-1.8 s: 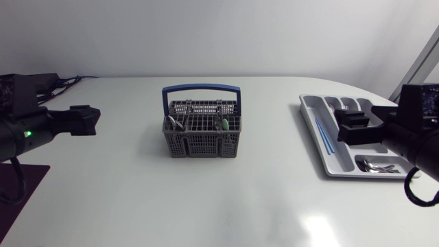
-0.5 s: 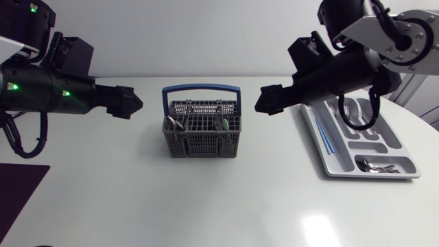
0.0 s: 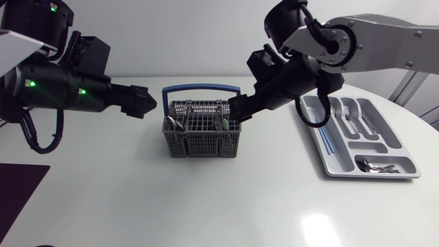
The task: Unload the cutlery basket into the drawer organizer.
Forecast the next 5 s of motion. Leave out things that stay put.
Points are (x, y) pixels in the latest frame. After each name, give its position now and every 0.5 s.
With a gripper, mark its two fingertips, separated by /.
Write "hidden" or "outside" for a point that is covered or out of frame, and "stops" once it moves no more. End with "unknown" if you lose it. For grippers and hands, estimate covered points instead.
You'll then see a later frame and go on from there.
green plastic spoon: (224, 133) (224, 133) (224, 132) (224, 131) (225, 126) (240, 108) (292, 110) (368, 139) (389, 157) (386, 165) (384, 166)
robot's left gripper: (128, 104)/(158, 111) (139, 113)/(168, 119) (141, 113)/(169, 120) (142, 112)/(170, 119) (143, 112)/(171, 118) (147, 113)/(175, 120) (153, 113)/(180, 121) (154, 113)/(182, 122) (154, 114)/(182, 122) (154, 115)/(182, 123) (154, 117)/(181, 126)
robot's right gripper: (230, 120)/(255, 110) (225, 126)/(241, 119) (224, 127)/(232, 123) (223, 124)/(225, 124) (221, 115)/(221, 115) (233, 87)/(233, 87) (292, 97)/(292, 97) (366, 127)/(366, 127) (384, 144)/(384, 144) (371, 154)/(385, 152) (338, 143)/(367, 137)

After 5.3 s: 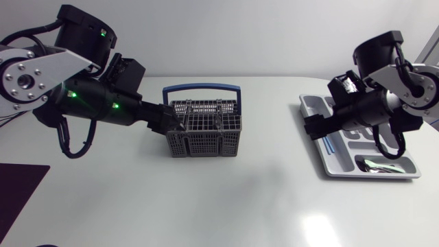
shiny metal spoon: (218, 133) (218, 133) (218, 133) (218, 133) (218, 133) (217, 132) (220, 123) (252, 115) (284, 106) (346, 131) (391, 154)
robot's left gripper: (154, 121)/(181, 130) (150, 138)/(173, 150) (147, 135)/(167, 151) (148, 136)/(168, 151) (148, 136)/(168, 151) (148, 137)/(168, 153) (148, 137)/(168, 152) (151, 138)/(170, 154) (151, 139)/(171, 155) stops
robot's right gripper: (304, 131)/(334, 123) (249, 119)/(276, 111) (224, 121)/(247, 116) (216, 124)/(228, 121) (215, 124)/(220, 123) (214, 124)/(214, 124) (215, 116)/(215, 116) (224, 97)/(224, 97) (281, 93)/(281, 93) (363, 130)/(363, 130) (390, 149)/(390, 149)

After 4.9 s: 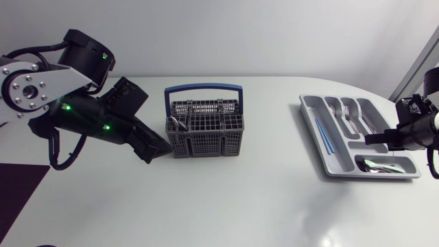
shiny metal spoon: (393, 151) (384, 164) (381, 167) stops
robot's left gripper: (154, 140)/(173, 157) (153, 140)/(172, 157) (150, 139)/(170, 156) (135, 132)/(161, 132) (134, 132)/(161, 122) (141, 134)/(168, 120) (150, 131)/(174, 117) (165, 126)/(182, 117) (170, 126)/(181, 120) (174, 125)/(179, 123) (176, 123)/(176, 123)
robot's right gripper: (388, 147)/(388, 147) (379, 160)/(386, 160) (350, 155)/(376, 154) (300, 134)/(327, 124) (253, 137)/(279, 119) (233, 144)/(257, 123) (215, 142)/(239, 121) (210, 149)/(233, 127) (207, 150)/(230, 128) stops

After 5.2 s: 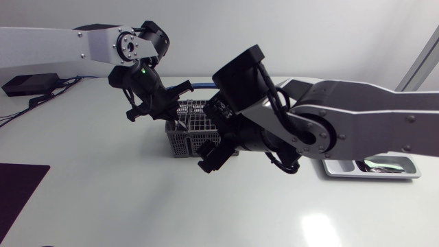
white plastic spoon: (178, 130) (175, 123) (172, 113) (172, 95) (187, 103) (194, 105) (194, 104) (193, 112) (202, 121) (255, 119) (309, 132)
robot's left gripper: (176, 123)/(176, 123) (173, 113)/(174, 113) (169, 99)/(170, 99) (165, 83)/(165, 83) (179, 91)/(179, 91) (183, 93)/(183, 93) (182, 94)/(182, 94) (178, 99)/(185, 87) (156, 91)/(172, 56) (145, 108)/(165, 79) (150, 129)/(173, 109)
robot's right gripper: (205, 149)/(227, 127) (203, 152)/(225, 129) (203, 152)/(225, 129) (199, 144)/(222, 121) (185, 130)/(210, 105) (183, 123)/(197, 108) (187, 108)/(193, 101) (192, 104)/(193, 103) (200, 121)/(200, 121) (255, 122)/(255, 122) (305, 133)/(305, 133)

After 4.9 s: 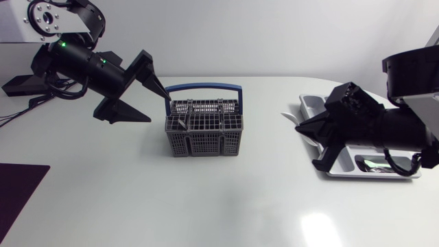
white plastic spoon: (300, 128) (339, 150) (366, 161) (384, 165) (387, 169) (388, 169) (388, 169) (388, 169) (388, 169) (388, 169) hidden
robot's left gripper: (150, 125)/(172, 103) (153, 136)/(177, 121) (152, 138)/(176, 125) (155, 140)/(179, 130) (159, 140)/(183, 130) (166, 130)/(185, 122) (170, 130)/(183, 123) (178, 129)/(189, 122) (183, 131)/(191, 126) (186, 130)/(188, 129) (188, 129)/(189, 129)
robot's right gripper: (295, 130)/(295, 130) (335, 149)/(335, 149) (370, 162)/(370, 162) (381, 164)/(381, 164) (385, 169)/(387, 155) (365, 154)/(372, 130) (328, 148)/(338, 122) (293, 161)/(306, 136) (280, 166)/(292, 141) (272, 168)/(285, 143) (270, 173)/(281, 147)

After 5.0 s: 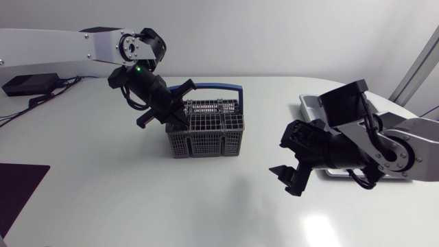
grey spoon: (189, 134) (186, 131) (181, 124) (179, 117) (191, 118) (203, 119) (205, 119) (205, 119) (205, 118) (241, 122) (285, 126)
robot's left gripper: (188, 129)/(189, 129) (184, 124)/(185, 123) (177, 113)/(177, 113) (167, 99)/(167, 99) (179, 103)/(180, 103) (193, 107)/(193, 107) (196, 101)/(196, 101) (197, 100)/(197, 100) (192, 104)/(198, 95) (165, 107)/(183, 77) (140, 114)/(166, 94)
robot's right gripper: (270, 173)/(281, 147) (264, 173)/(276, 148) (262, 174)/(274, 148) (260, 175)/(272, 148) (243, 159)/(260, 126) (216, 142)/(235, 112) (205, 128)/(216, 110) (204, 114)/(207, 110) (206, 111)/(207, 111) (223, 119)/(223, 119) (281, 129)/(281, 129)

